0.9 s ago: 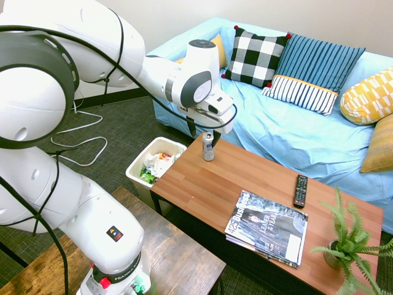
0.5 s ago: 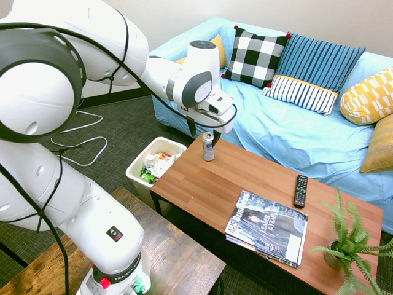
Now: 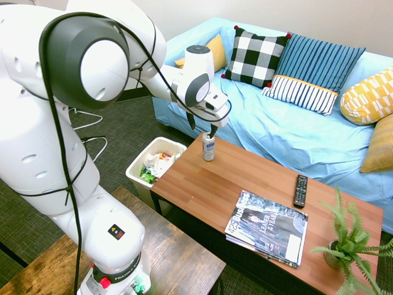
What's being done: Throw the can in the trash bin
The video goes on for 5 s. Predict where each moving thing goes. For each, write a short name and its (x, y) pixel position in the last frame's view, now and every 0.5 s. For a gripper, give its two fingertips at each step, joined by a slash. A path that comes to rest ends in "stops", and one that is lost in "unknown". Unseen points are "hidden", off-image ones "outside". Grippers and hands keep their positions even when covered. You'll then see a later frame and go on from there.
silver drink can: (208, 147) (208, 147) (208, 147) (208, 147) (208, 147) (208, 147) (209, 145) (204, 134) (190, 120) (173, 121) (157, 127)
gripper: (212, 136)/(195, 128) (211, 137)/(196, 129) (212, 140)/(199, 132) (215, 143)/(202, 136) (216, 146)/(203, 139) (216, 146)/(203, 139) (215, 145)/(205, 140) (212, 134)/(205, 131) (193, 119)/(186, 116) (172, 118)/(165, 116) (159, 126)/(152, 125)

